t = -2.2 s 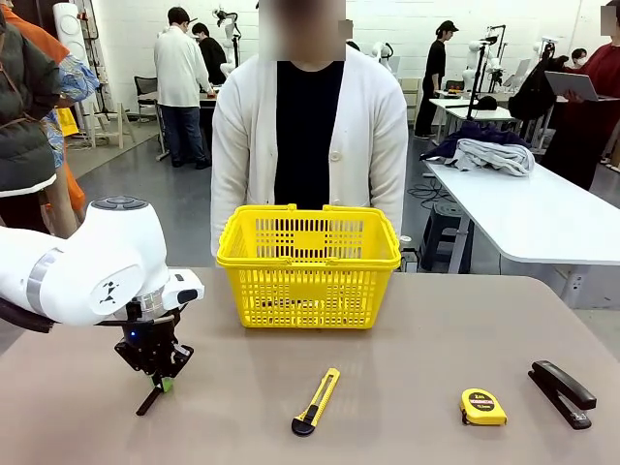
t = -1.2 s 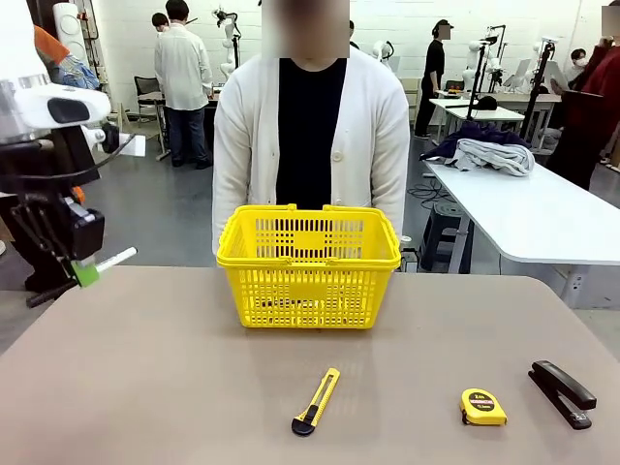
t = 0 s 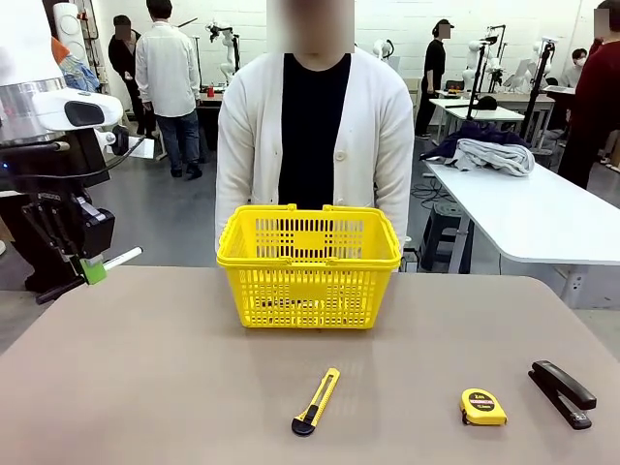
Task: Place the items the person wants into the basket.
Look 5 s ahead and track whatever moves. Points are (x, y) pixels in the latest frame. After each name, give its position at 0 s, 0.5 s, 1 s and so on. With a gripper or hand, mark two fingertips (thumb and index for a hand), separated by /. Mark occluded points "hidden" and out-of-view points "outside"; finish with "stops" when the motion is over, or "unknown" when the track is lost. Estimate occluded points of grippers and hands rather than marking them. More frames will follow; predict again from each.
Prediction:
white marker with black cap: (91, 275) (195, 220) (254, 201) (284, 206) (292, 215) (295, 231) (293, 255) (290, 285) (289, 302) stops
robot's left gripper: (96, 277)/(90, 275) (192, 216)/(190, 213) (278, 199)/(277, 197) (288, 212)/(288, 209) (289, 213)/(289, 210) (293, 233)/(292, 231) (293, 262)/(293, 260) (291, 275)/(291, 264) (291, 273)/(291, 256) (291, 273)/(291, 256) (291, 264)/(290, 247)

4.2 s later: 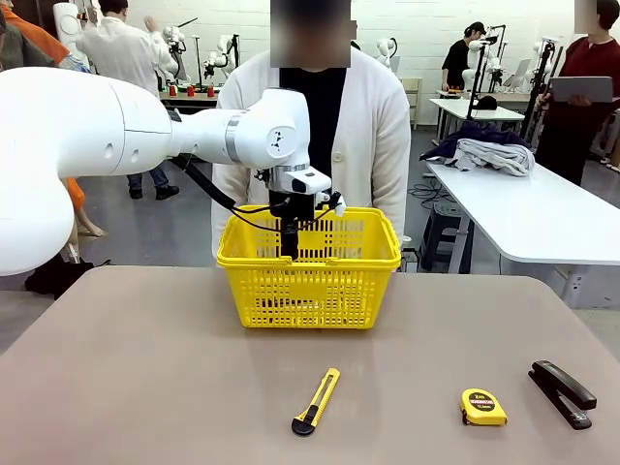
robot's left gripper: (291, 274)/(291, 260) (291, 272)/(291, 255) (285, 236)/(284, 219) (210, 212)/(204, 192) (147, 266)/(140, 239) (150, 269)/(143, 242) (148, 266)/(141, 240) outside/(17, 188) outside outside outside

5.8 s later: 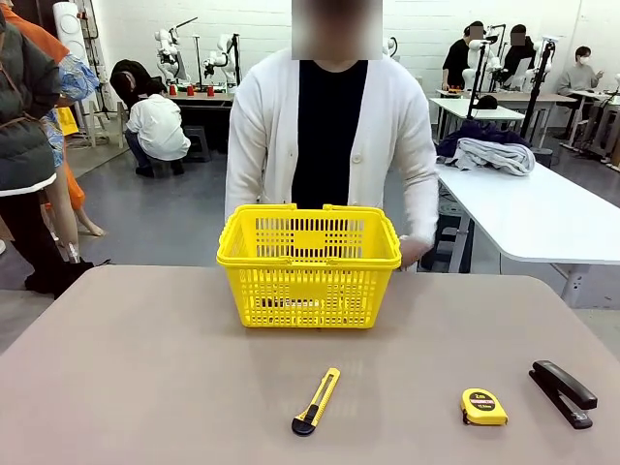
hand on the right: (392, 262)/(399, 271) (452, 325)/(483, 365) (449, 326)/(477, 369) (440, 320)/(468, 359) (433, 319)/(461, 356) (423, 297)/(438, 325) (403, 269)/(402, 281) (396, 270)/(400, 280) outside outside outside
robot's right gripper: outside outside outside outside/(611, 272) (572, 303)/(515, 301) (556, 328)/(502, 329) (555, 327)/(502, 328) (546, 333)/(493, 334) (511, 350)/(459, 351) (505, 385)/(453, 386) (506, 398)/(455, 399)

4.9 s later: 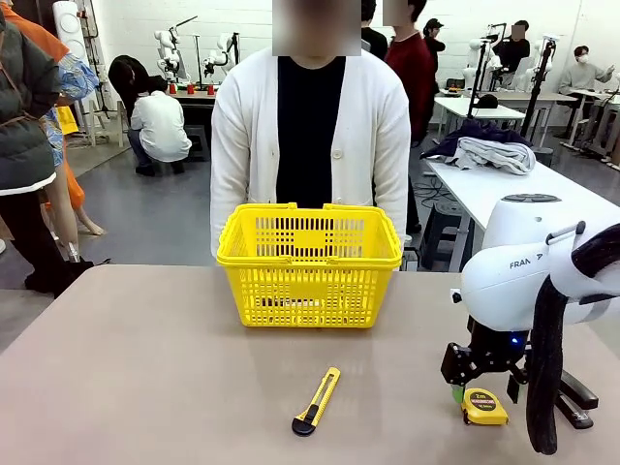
yellow tape measure: (483, 407) (483, 407) (483, 407) (493, 391) (503, 376) (513, 352) (524, 318) (532, 260) (438, 205) (386, 187) (360, 194)
robot's right gripper: (506, 398)/(454, 400) (507, 398)/(456, 400) (507, 407)/(455, 409) (497, 412)/(461, 414) (497, 410)/(463, 413) (539, 334)/(500, 338) (539, 307)/(499, 310) (541, 267)/(504, 274) (436, 179)/(417, 188) (369, 188)/(352, 197) (335, 200)/(317, 207)

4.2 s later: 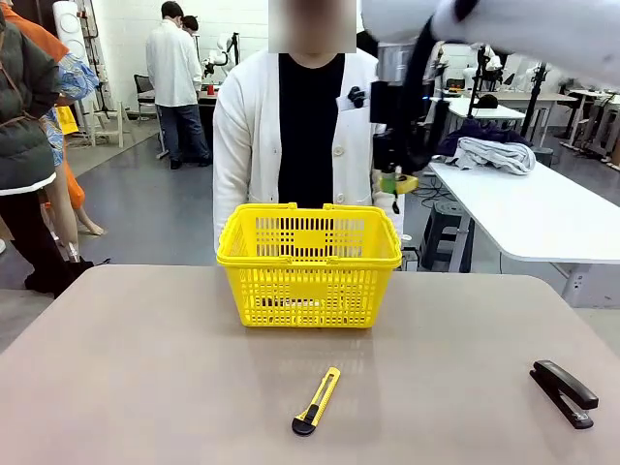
white marker with black cap: (290, 303) (290, 303) (290, 303) (290, 303) (290, 303) (290, 303) (288, 308) (283, 319) stops
yellow tape measure: (401, 183) (375, 190) (349, 197) (328, 204) (327, 216) (327, 241) (327, 270) (328, 305) stops
robot's right gripper: (401, 181)/(384, 190) (352, 194)/(335, 202) (329, 200)/(311, 207) (329, 201)/(311, 208) (324, 213)/(306, 221) (319, 238)/(302, 247) (328, 253)/(308, 263) (328, 250)/(304, 262) (328, 244)/(303, 256) (347, 199)/(315, 213) (415, 245)/(373, 263)

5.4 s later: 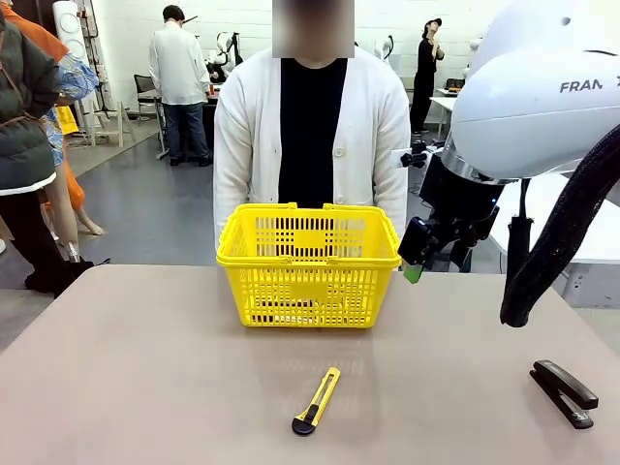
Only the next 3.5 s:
robot's right gripper: (448, 263)/(405, 279) (441, 263)/(398, 281) (472, 242)/(435, 261) outside outside outside outside outside

